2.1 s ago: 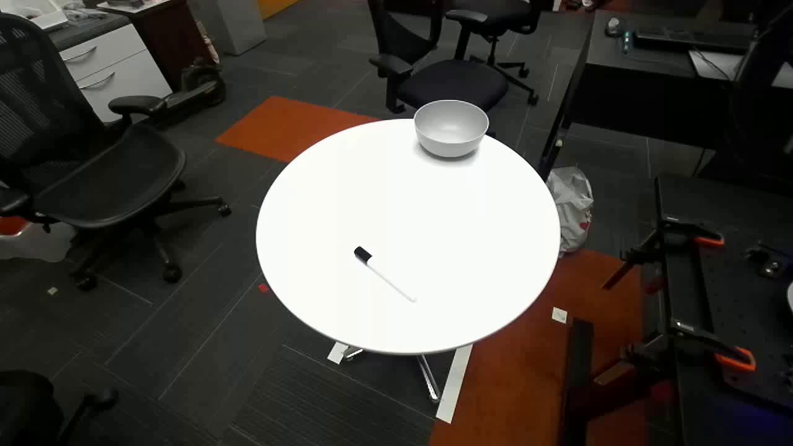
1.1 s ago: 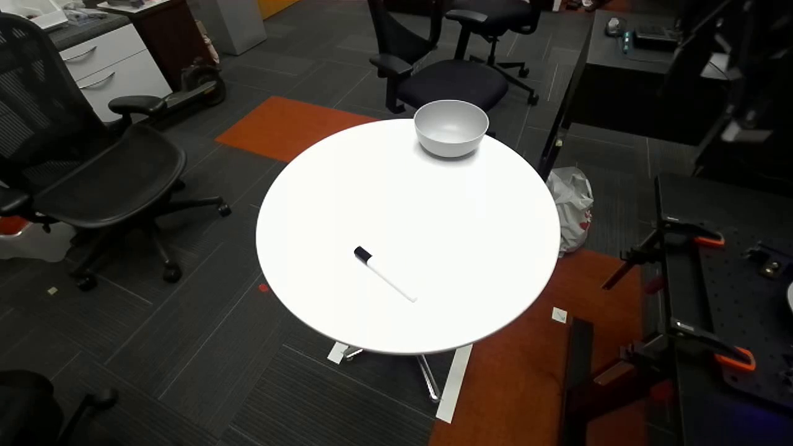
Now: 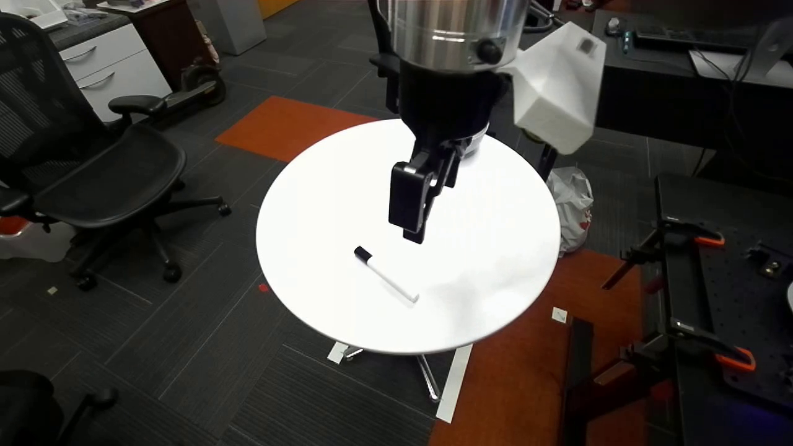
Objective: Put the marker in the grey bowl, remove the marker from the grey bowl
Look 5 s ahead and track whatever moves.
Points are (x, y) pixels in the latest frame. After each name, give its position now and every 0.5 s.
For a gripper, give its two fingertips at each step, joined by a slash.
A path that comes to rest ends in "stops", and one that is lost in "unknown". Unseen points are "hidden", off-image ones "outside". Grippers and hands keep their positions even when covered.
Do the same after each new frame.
white marker with black cap: (385, 274) (385, 274) (385, 274) (385, 274) (385, 273) (384, 272) (382, 271) (385, 232) (416, 152) (444, 108) (445, 104)
gripper: (442, 186)/(413, 236) (423, 197)/(390, 242) (410, 222)/(377, 264) (396, 223)/(363, 262) (393, 237)/(361, 274) (391, 253)/(365, 283) (380, 265)/(372, 274) (366, 234)/(358, 242) (413, 123)/(403, 128) (448, 89)/(439, 93) (455, 88)/(446, 91)

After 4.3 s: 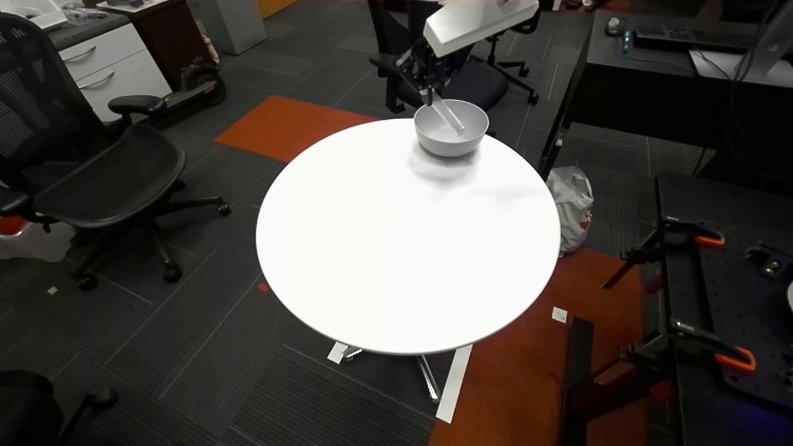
white marker with black cap: (444, 110) (444, 106) (445, 102) (446, 99) (448, 122) (449, 134) stops
gripper: (436, 97)/(427, 101) (456, 86)/(447, 89) (450, 92)/(441, 94) (448, 88)/(438, 91) (449, 83)/(417, 90) (474, 77)/(429, 88) (475, 80)/(431, 91) (478, 85)/(435, 96) (474, 99)/(433, 107) (477, 120)/(438, 125) (473, 121)/(435, 124)

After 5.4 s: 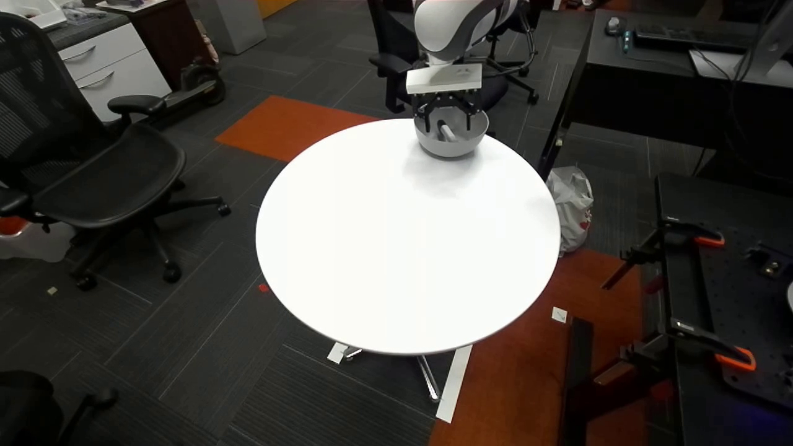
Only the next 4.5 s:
white marker with black cap: (449, 134) (449, 134) (449, 122) (450, 106) (452, 78) (437, 120) (427, 164) (431, 197) (429, 207) (426, 205)
gripper: (467, 127)/(430, 130) (466, 136)/(437, 138) (455, 138)/(446, 139) (456, 114)/(448, 114) (457, 83)/(447, 84) (426, 103)/(415, 106) (428, 162)/(418, 166) (430, 194)/(422, 198) (436, 188)/(420, 195) (443, 171)/(406, 186)

